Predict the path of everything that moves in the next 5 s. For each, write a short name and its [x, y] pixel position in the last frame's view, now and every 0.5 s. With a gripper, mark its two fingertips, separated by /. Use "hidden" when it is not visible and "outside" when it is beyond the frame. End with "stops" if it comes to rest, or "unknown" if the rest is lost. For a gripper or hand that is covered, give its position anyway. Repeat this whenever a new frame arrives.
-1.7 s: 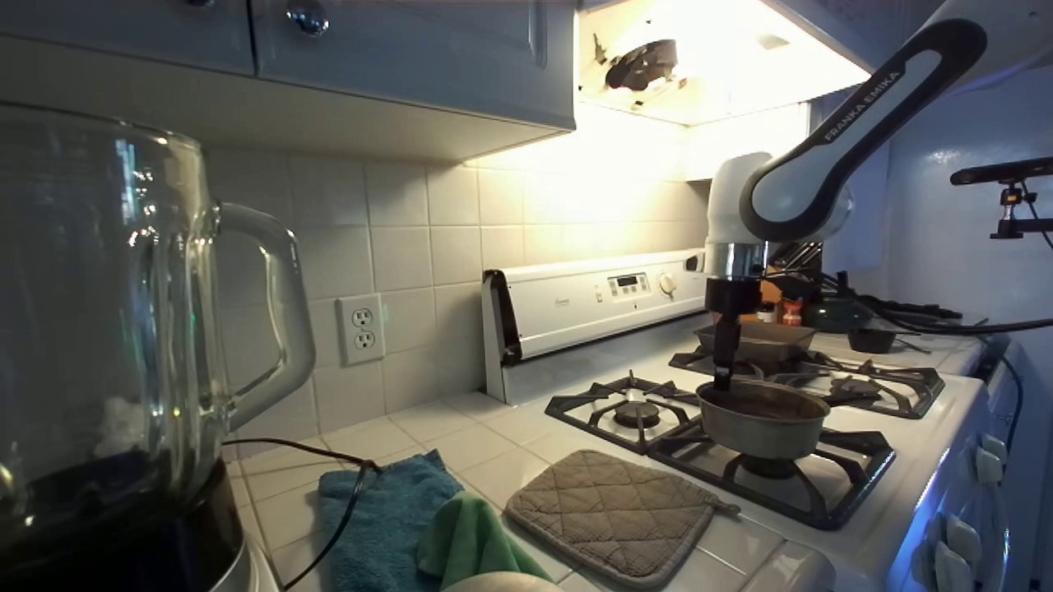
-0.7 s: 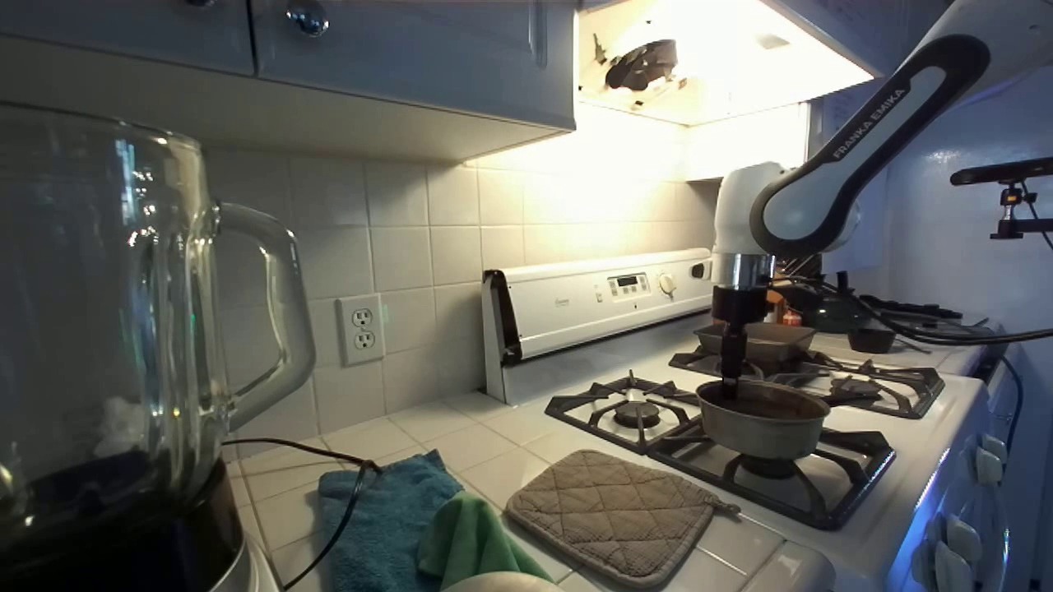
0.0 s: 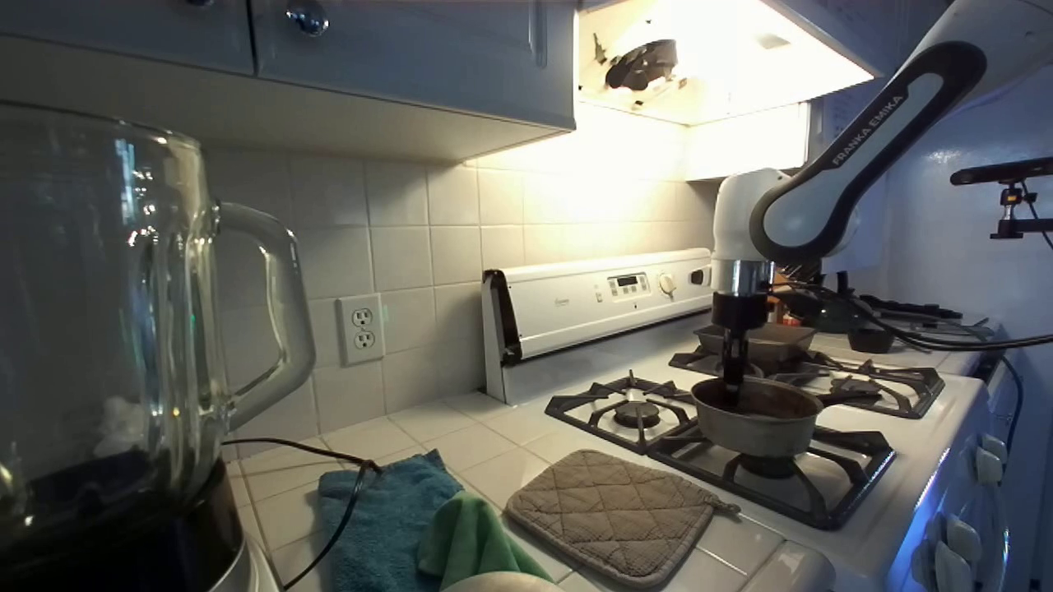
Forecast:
grey saucepan with black handle: [757, 418] [751, 418] [745, 418] [739, 422] [729, 423] [717, 420] [704, 423] [689, 434] [675, 441] [656, 456] [645, 465]
gripper: [732, 402]/[731, 406] [730, 402]/[730, 403] [726, 400]/[726, 401] [720, 405]/[720, 406] [710, 410]/[710, 411] [694, 406]/[695, 407] [679, 409]/[680, 410] [662, 417]/[663, 418] [648, 424]/[649, 425] [630, 434]/[632, 436] [615, 443]/[616, 445]

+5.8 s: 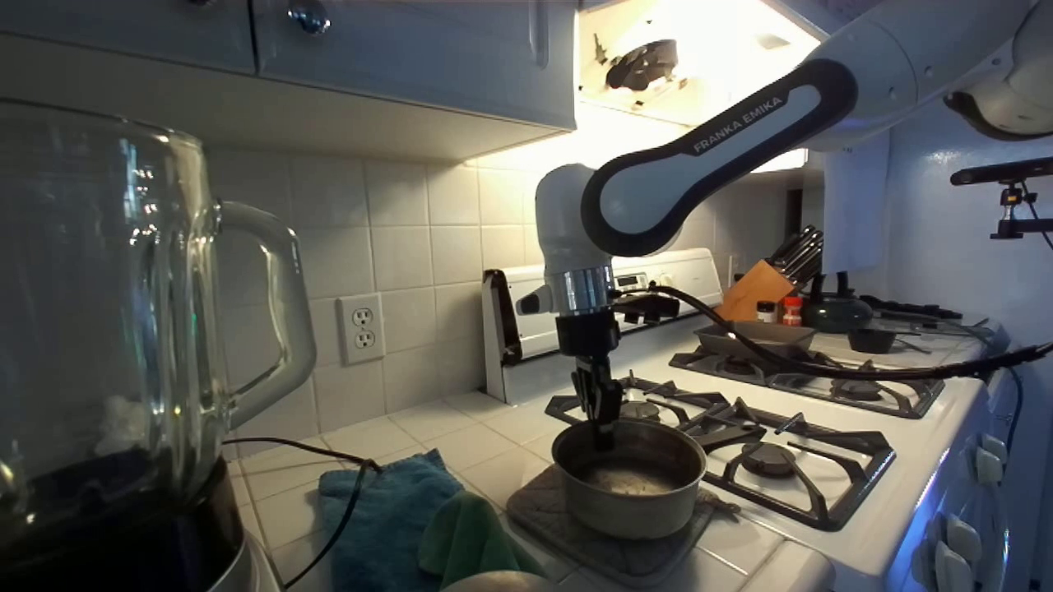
gripper: [604, 449]/[606, 450] [590, 428]/[602, 440] [590, 403]/[605, 420] [601, 389]/[605, 401] [615, 373]/[608, 378] [624, 364]/[615, 366] [642, 370]/[643, 379] [660, 372]/[675, 378] [679, 362]/[706, 366] [698, 353]/[734, 354] [701, 353]/[738, 353]

